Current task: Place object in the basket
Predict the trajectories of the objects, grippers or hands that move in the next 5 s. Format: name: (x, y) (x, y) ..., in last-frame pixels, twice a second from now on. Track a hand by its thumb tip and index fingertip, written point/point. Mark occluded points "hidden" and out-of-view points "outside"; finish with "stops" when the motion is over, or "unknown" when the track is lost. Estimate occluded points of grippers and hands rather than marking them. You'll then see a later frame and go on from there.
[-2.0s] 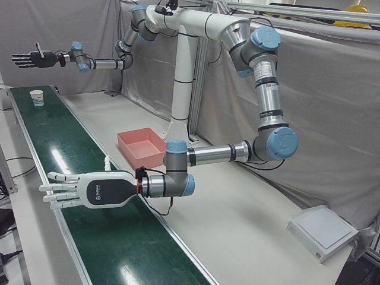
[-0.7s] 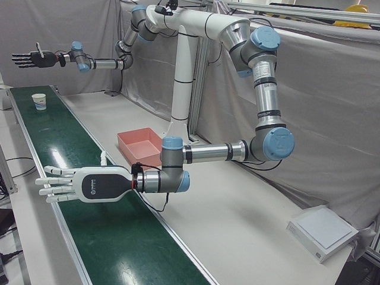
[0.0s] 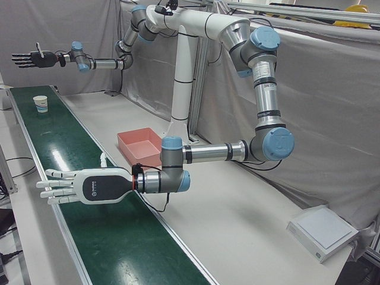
white paper cup: (41, 104) (42, 105) (43, 107) (44, 109) (45, 110) (46, 112) (47, 114) (48, 116) (49, 117) (51, 119) (52, 121)
right robot hand: (103, 154)/(46, 172) (103, 154)/(46, 172) (104, 154)/(47, 172) (104, 154)/(48, 172) (104, 155)/(49, 174) (104, 157)/(49, 177) (104, 158)/(49, 180) stops

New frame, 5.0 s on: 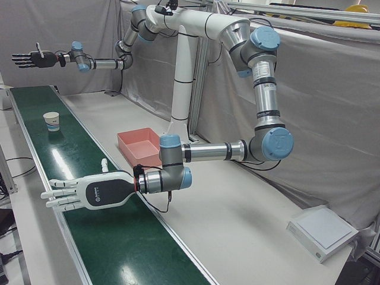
white paper cup: (52, 121) (53, 123) (54, 125) (56, 128) (57, 130) (59, 132) (60, 135) (62, 137) (63, 140) (65, 143) (67, 145)
right robot hand: (104, 159)/(50, 182) (105, 160)/(50, 184) (105, 162)/(50, 186) (105, 162)/(50, 187) (104, 162)/(49, 186) (104, 162)/(48, 185) (105, 161)/(48, 184) (105, 160)/(47, 181) (105, 158)/(47, 178) (105, 156)/(47, 175) (104, 156)/(47, 174)

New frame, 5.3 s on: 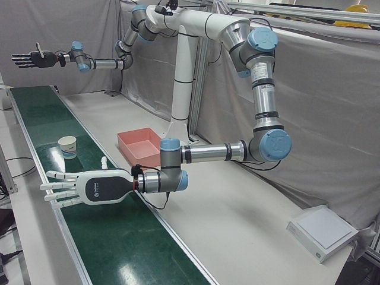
white paper cup: (68, 147) (70, 150) (72, 153) (74, 157) (76, 160) (78, 163) (80, 167) (83, 171) (85, 175) (87, 178) (90, 181)
right robot hand: (104, 157)/(47, 173) (104, 158)/(47, 175) (104, 160)/(48, 177) (105, 161)/(49, 179) (106, 161)/(50, 179) (106, 161)/(51, 180) (107, 162)/(51, 180) (106, 162)/(51, 180) (105, 162)/(52, 180) (105, 163)/(56, 180) (104, 164)/(62, 179)

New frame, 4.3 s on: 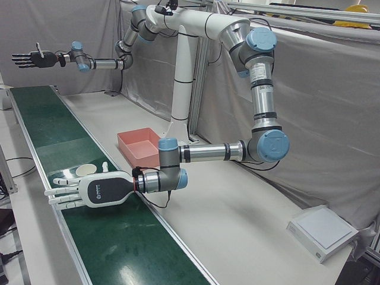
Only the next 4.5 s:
white paper cup: (87, 178) (89, 180) (92, 183) (95, 172) (99, 156) (113, 133) (128, 114) (138, 114) (138, 135) (138, 156)
right robot hand: (105, 163)/(54, 180) (105, 163)/(60, 180) (104, 164)/(66, 179) (104, 155)/(71, 166) (103, 143)/(75, 150) (114, 122)/(93, 126) (127, 105)/(113, 107) (137, 105)/(126, 107) stops

